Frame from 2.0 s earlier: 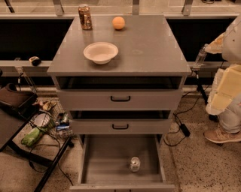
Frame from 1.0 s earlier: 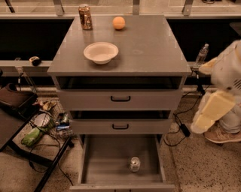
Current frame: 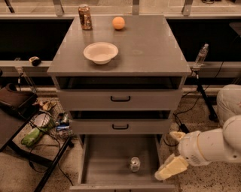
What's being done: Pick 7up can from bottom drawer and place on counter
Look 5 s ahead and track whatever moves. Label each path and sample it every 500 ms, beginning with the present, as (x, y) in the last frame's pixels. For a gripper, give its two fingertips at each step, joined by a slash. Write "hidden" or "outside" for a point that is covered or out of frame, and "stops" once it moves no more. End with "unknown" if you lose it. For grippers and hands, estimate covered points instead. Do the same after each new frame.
robot gripper: (157, 177)/(171, 133) (145, 160)/(163, 125) (142, 154)/(162, 122) (140, 155)/(159, 124) (137, 154)/(154, 123) (134, 156)/(150, 125) (133, 164)/(148, 133) (135, 165)/(149, 134) (141, 168)/(152, 138) (140, 172)/(149, 142) (139, 175)/(147, 146)

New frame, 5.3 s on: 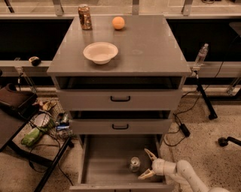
silver-green 7up can: (135, 164) (135, 164) (135, 164) (134, 161) (141, 156) (152, 145) (162, 120) (170, 91) (174, 69) (175, 50) (175, 41)
robot gripper: (139, 178)/(145, 149) (134, 174)/(139, 153) (130, 171)/(132, 157) (129, 166)/(131, 153) (135, 160)/(138, 148) (146, 149)/(151, 135) (155, 121)/(161, 109) (162, 92)/(169, 80) (164, 69)/(172, 58) (164, 50)/(173, 38) (163, 40)/(172, 31)

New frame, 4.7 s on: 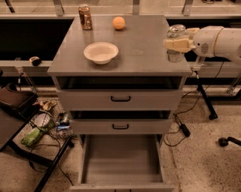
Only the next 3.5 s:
silver-green 7up can: (176, 44) (171, 42) (162, 45) (161, 45) (160, 45) (154, 46) (137, 50) (137, 51)
robot gripper: (164, 43)/(173, 32) (160, 41)/(169, 32) (151, 44)/(159, 36) (150, 44)/(159, 36) (149, 44)/(159, 35) (147, 48)/(164, 35) (145, 51)/(174, 33) (142, 52)/(170, 32)

